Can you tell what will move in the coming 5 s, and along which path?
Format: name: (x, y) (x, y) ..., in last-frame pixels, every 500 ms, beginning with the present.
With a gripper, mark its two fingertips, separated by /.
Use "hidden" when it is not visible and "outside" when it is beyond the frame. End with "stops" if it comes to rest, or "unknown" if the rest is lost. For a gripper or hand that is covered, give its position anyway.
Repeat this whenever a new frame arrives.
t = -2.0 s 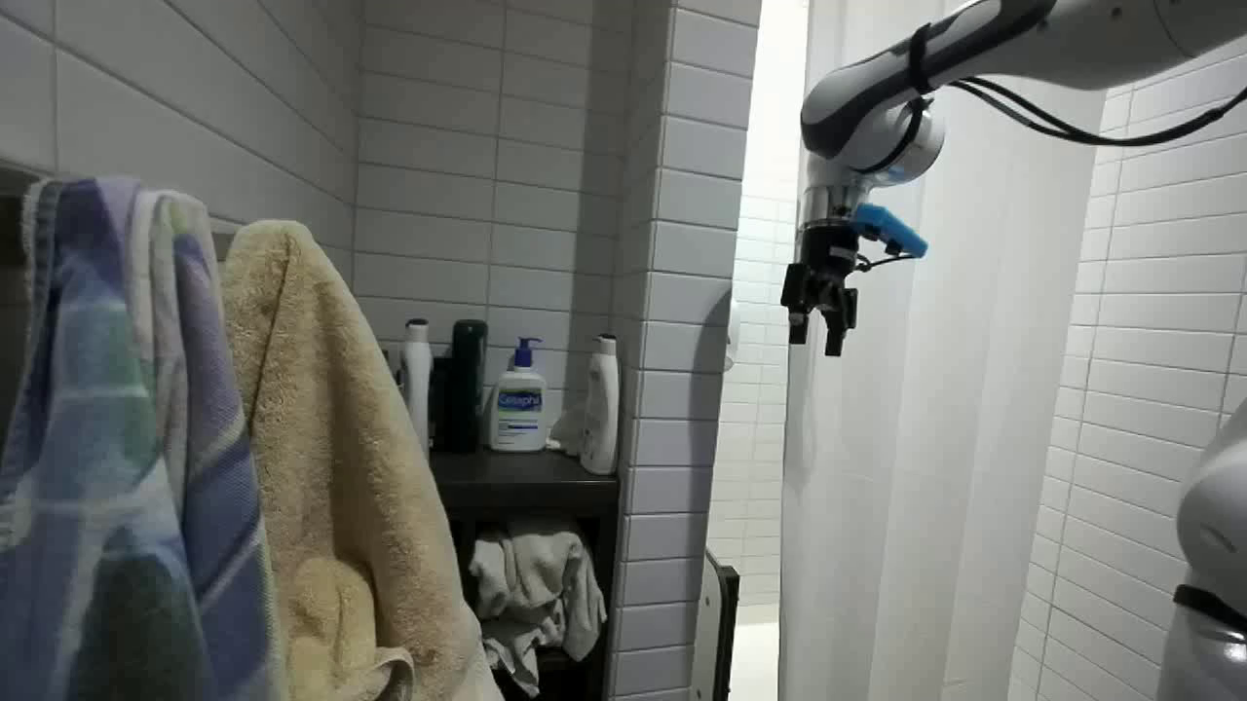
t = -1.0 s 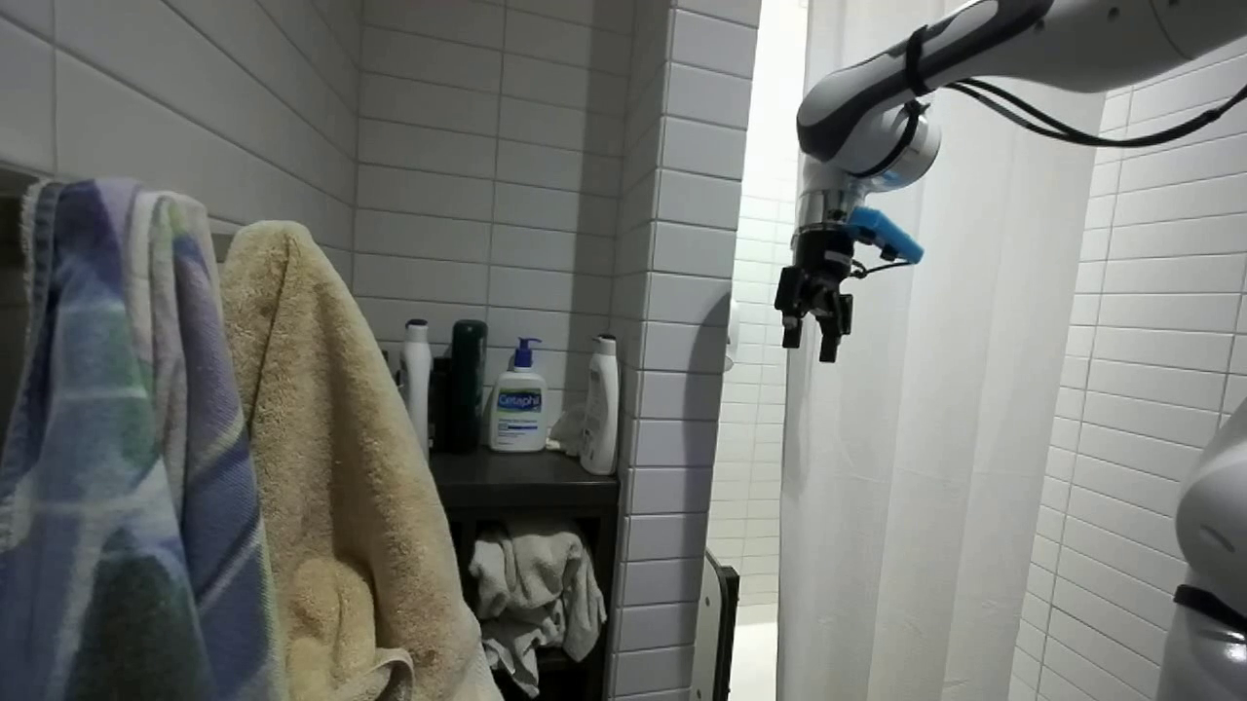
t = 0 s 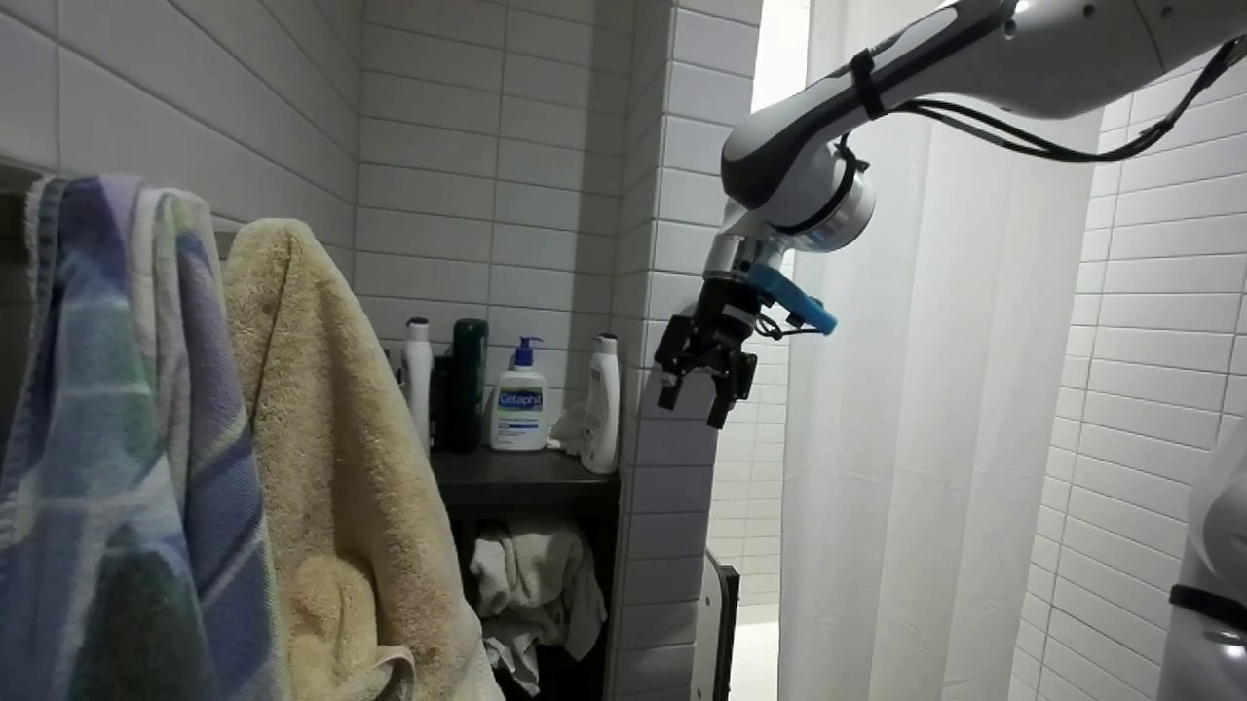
gripper: (712, 428)/(667, 411) (683, 442)/(639, 429) (675, 463)/(629, 451) (636, 504)/(586, 501) (650, 518)/(604, 521) (660, 531)/(616, 530) (636, 567)/(591, 574) (616, 608)/(573, 633) (612, 617)/(572, 650) stops

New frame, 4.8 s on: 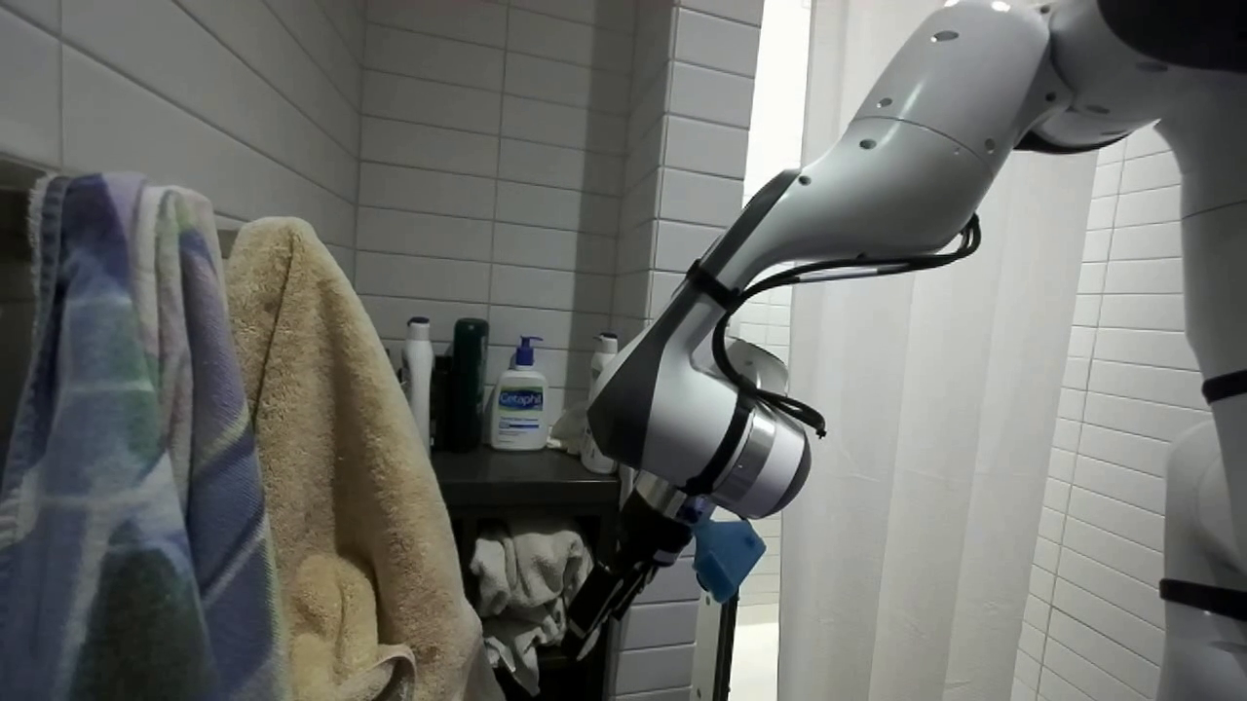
gripper: (612, 617)/(572, 650) (612, 617)/(572, 650) (611, 618)/(572, 651) (597, 625)/(558, 660) (596, 625)/(557, 661) (594, 626)/(556, 662) (587, 624)/(552, 662) (543, 606)/(504, 645) (506, 592)/(463, 635) (464, 569)/(414, 610) (452, 551)/(396, 589)

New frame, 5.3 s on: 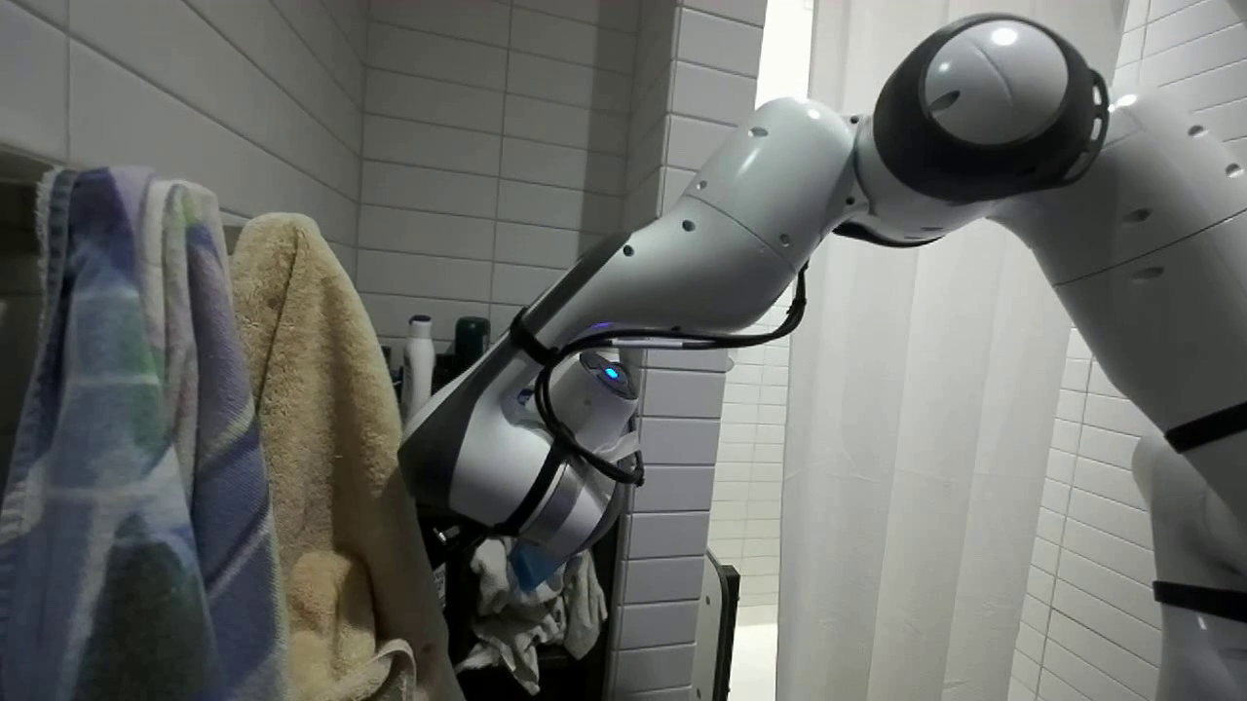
gripper: (474, 541)/(420, 575) (471, 564)/(413, 600) (464, 586)/(406, 626) (462, 590)/(406, 633) (454, 562)/(399, 610) (457, 582)/(399, 635) (485, 610)/(429, 665) (484, 618)/(426, 674) (464, 604)/(403, 661) (466, 604)/(405, 661) (498, 618)/(440, 669)

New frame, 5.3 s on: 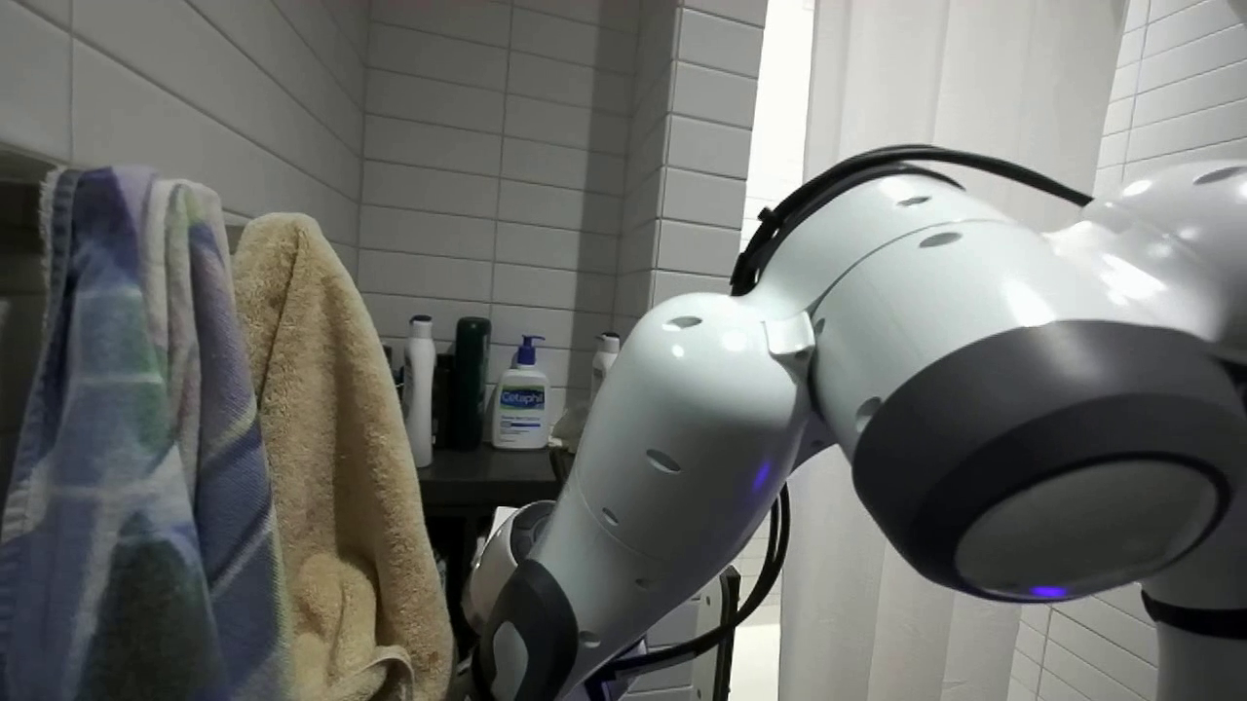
gripper: (503, 608)/(445, 653) (474, 604)/(409, 640) (463, 597)/(399, 627) (448, 596)/(382, 624) (439, 597)/(374, 625) (439, 597)/(374, 625) (440, 599)/(374, 625) (445, 599)/(379, 619) (455, 585)/(391, 599) (450, 589)/(384, 603) (452, 599)/(387, 617)

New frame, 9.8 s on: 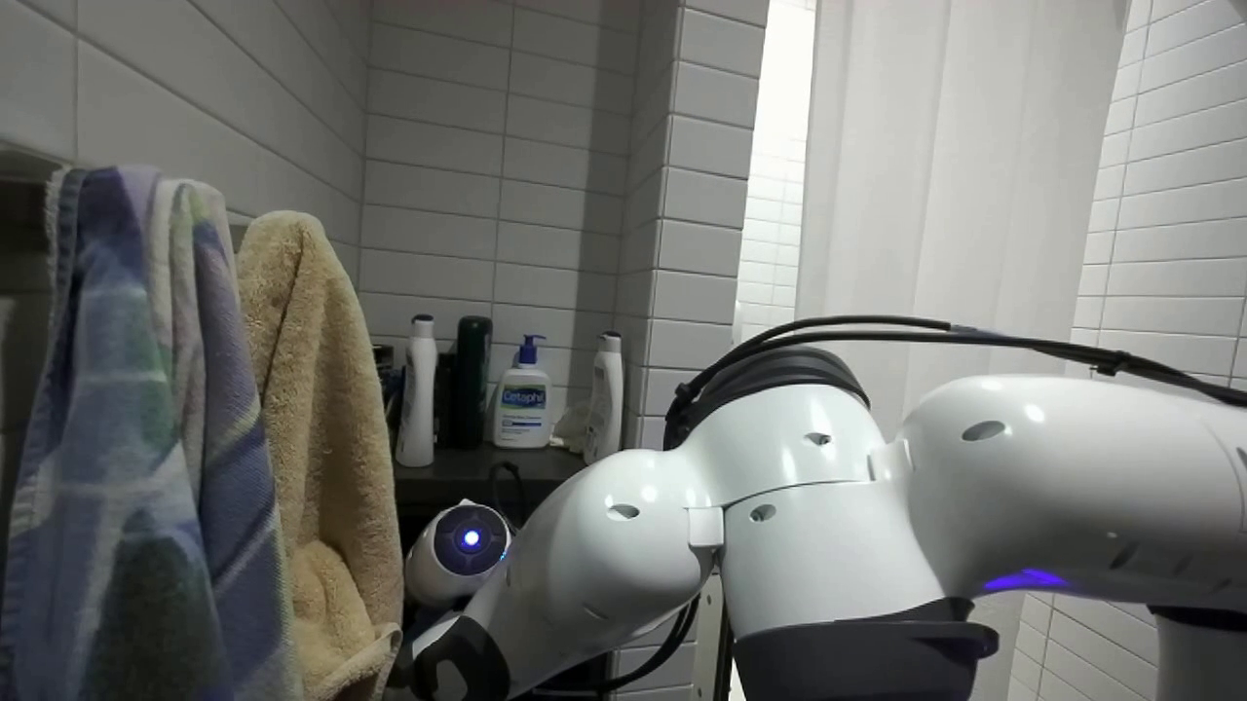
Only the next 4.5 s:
beige towel: (327, 475) (327, 475) (327, 475) (319, 472) (318, 470) (321, 471) (320, 470) (310, 462) (296, 452) (292, 450)
gripper: (448, 588)/(385, 604) (448, 588)/(385, 604) (448, 588)/(385, 604) (428, 604)/(363, 621) (414, 612)/(346, 632) (430, 599)/(363, 615) (443, 597)/(376, 601) (436, 611)/(368, 615) stops

